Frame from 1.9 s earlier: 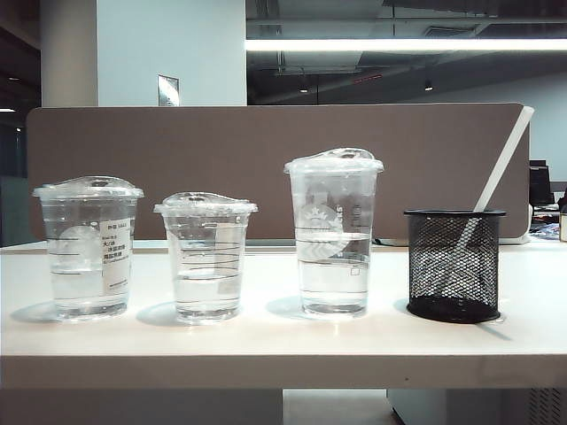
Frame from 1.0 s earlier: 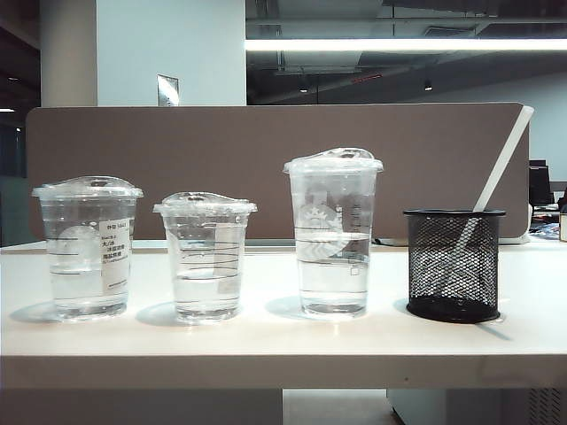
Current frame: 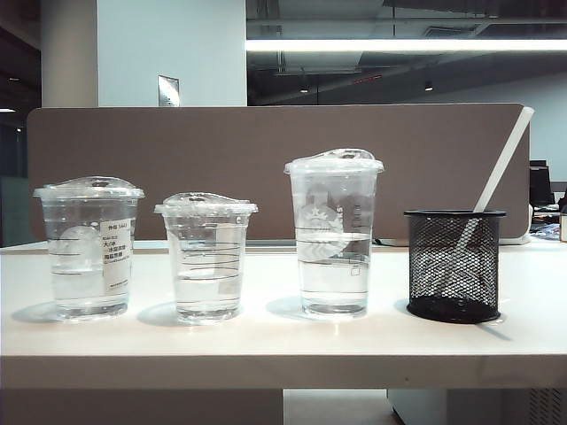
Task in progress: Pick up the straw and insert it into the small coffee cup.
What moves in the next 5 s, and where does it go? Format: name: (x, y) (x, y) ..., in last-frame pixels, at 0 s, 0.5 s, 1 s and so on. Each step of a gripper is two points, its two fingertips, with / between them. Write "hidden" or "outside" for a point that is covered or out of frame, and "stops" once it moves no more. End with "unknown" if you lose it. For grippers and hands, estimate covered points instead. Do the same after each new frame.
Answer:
black mesh pen holder: (454, 266) (454, 266) (454, 266) (454, 266) (454, 266) (454, 266) (454, 266) (454, 266) (454, 266) (454, 266) (441, 267)
robot's right gripper: outside outside outside outside outside outside outside (538, 212)/(551, 216) (476, 209)/(498, 217) (479, 185)/(504, 195) (478, 174)/(491, 180)

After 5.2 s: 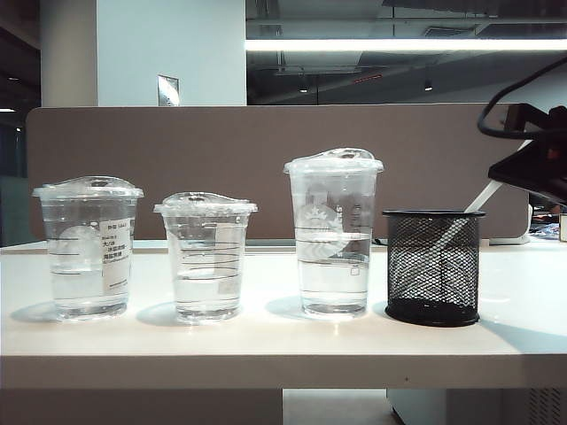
white straw: (469, 212) (457, 120) (378, 35) (287, 27) (257, 65) (227, 104) (215, 165) (207, 198) stops
black mesh pen holder: (433, 267) (425, 266) (420, 265) stops
robot's right gripper: (483, 176)/(486, 177) (485, 82)/(488, 83) outside outside (226, 11)/(228, 12) (221, 41)/(223, 42) (186, 97)/(227, 108) outside outside outside (516, 58)/(517, 59)

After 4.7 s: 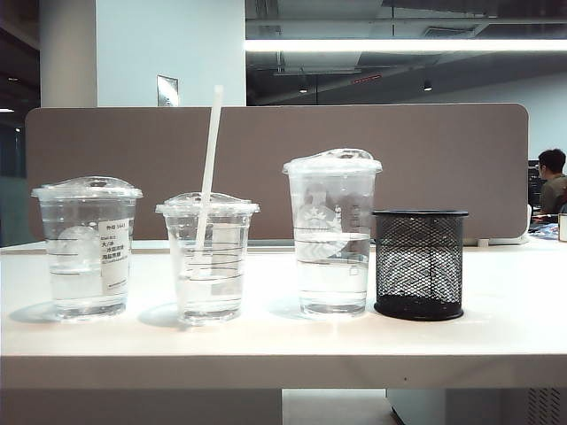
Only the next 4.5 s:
robot's right gripper: outside (509, 125)/(511, 126) (514, 185)/(515, 186) outside outside outside stops

